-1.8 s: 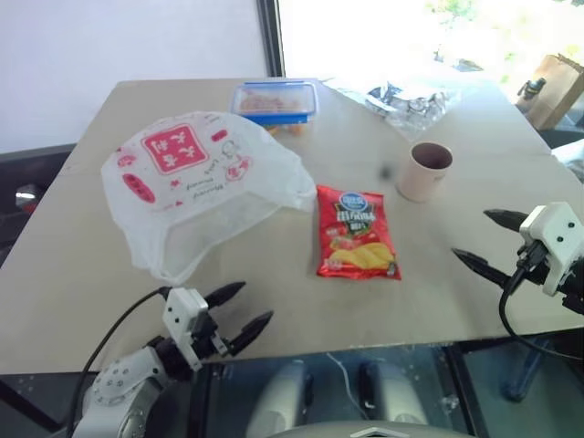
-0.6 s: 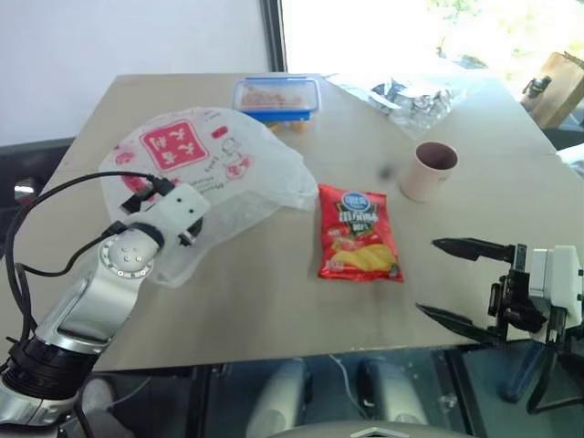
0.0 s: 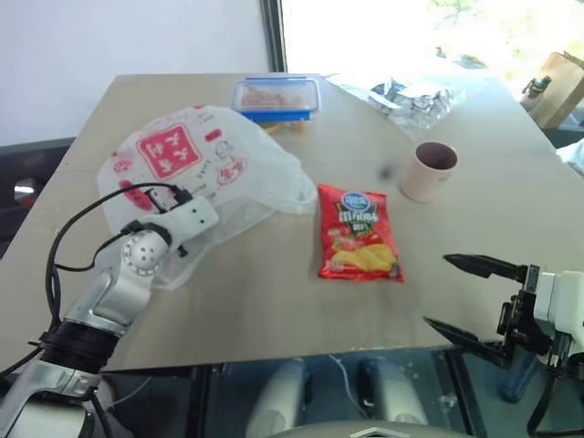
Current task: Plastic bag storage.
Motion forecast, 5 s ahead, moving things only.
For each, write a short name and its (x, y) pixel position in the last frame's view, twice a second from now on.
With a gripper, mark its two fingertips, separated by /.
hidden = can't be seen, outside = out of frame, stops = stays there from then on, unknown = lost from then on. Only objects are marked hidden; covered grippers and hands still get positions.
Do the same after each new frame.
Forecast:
white plastic bag with red print: (197, 184) (205, 187) (212, 189) (217, 189) (221, 186) (235, 184) (261, 196) (266, 191) (270, 185) stops
red chip packet: (358, 235) (357, 235) (356, 234) (354, 234) (342, 237) (286, 212) (257, 183) (259, 184) (266, 180) stops
pink mug: (428, 172) (427, 171) (425, 170) (423, 170) (423, 170) (418, 168) (407, 164) (407, 163) (408, 164) (410, 165) (378, 165)
left gripper: (172, 201)/(185, 216) (198, 185)/(206, 193) (218, 169)/(221, 172) (221, 157)/(223, 160) (216, 150)/(218, 154) (242, 150)/(244, 154) (267, 164)/(269, 168) (266, 164)/(267, 168) (269, 154)/(270, 158) (266, 150)/(268, 153) (266, 147)/(267, 151)
right gripper: (443, 256)/(422, 318) (458, 216)/(435, 278) (436, 214)/(417, 272) (380, 244)/(376, 280) (359, 237)/(364, 245) (306, 203)/(310, 208) (261, 178)/(264, 185) (303, 152)/(294, 197) (406, 150)/(380, 189) (428, 145)/(404, 183) (388, 147)/(365, 183)

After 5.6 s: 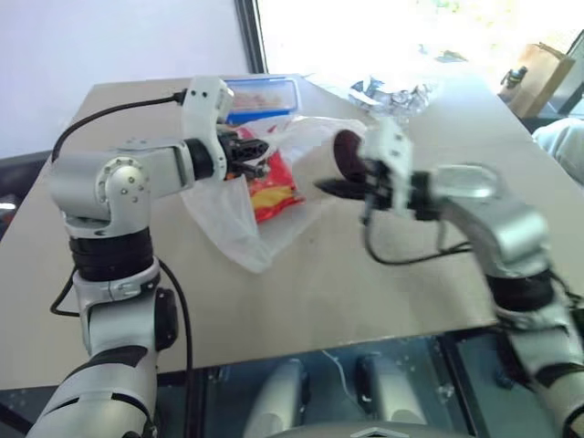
white plastic bag with red print: (270, 185) (269, 187) (268, 186) (269, 185) (270, 186) (267, 186) (270, 182) (274, 178) (302, 120) (333, 71) (331, 96)
red chip packet: (265, 180) (262, 181) (261, 179) (261, 178) (261, 181) (256, 184) (257, 182) (258, 179) (306, 141) (357, 109) (345, 129)
pink mug: (329, 164) (295, 152) (291, 154) (291, 155) (291, 156) (288, 157) (294, 156) (301, 156) (336, 113) (374, 78) (374, 104)
left gripper: (267, 143)/(268, 147) (270, 136)/(271, 140) (268, 134)/(269, 137) (265, 134)/(266, 137) (273, 135)/(277, 139) (268, 184)/(272, 191) (295, 198)/(299, 203) (322, 212)/(325, 216) (257, 107)/(261, 109) (201, 0)/(204, 0) (206, 0)/(210, 2)
right gripper: (341, 153)/(314, 183) (298, 135)/(275, 163) (321, 137)/(296, 177) (357, 144)/(336, 171) (367, 144)/(358, 153) (362, 140)/(358, 144) (362, 138)/(358, 142) (362, 136)/(359, 139) (432, 68)/(429, 69) (511, 0)/(509, 0) (490, 18)/(488, 21)

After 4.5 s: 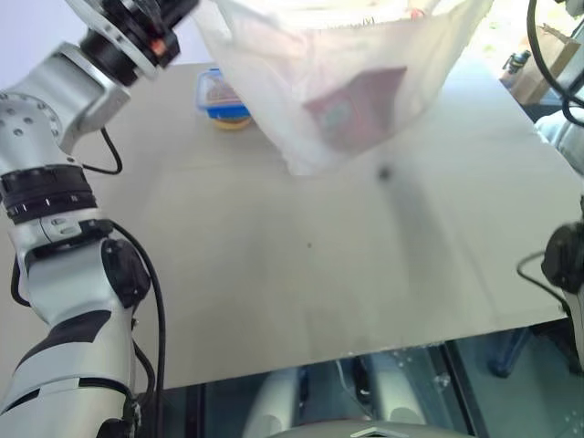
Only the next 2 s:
white plastic bag with red print: (333, 71) (331, 96) (339, 116) (343, 147) (348, 179)
red chip packet: (357, 109) (345, 129) (350, 146) (344, 158) (338, 171)
pink mug: (374, 78) (374, 104) (388, 124) (386, 135) (384, 147)
left gripper: (201, 0)/(204, 0) (206, 0)/(210, 2) (220, 17)/(224, 19) (239, 102)/(244, 105) (258, 186)/(264, 192)
right gripper: (511, 0)/(509, 0) (490, 18)/(488, 21) (479, 30)/(476, 37) (463, 112)/(457, 125) (446, 194)/(437, 213)

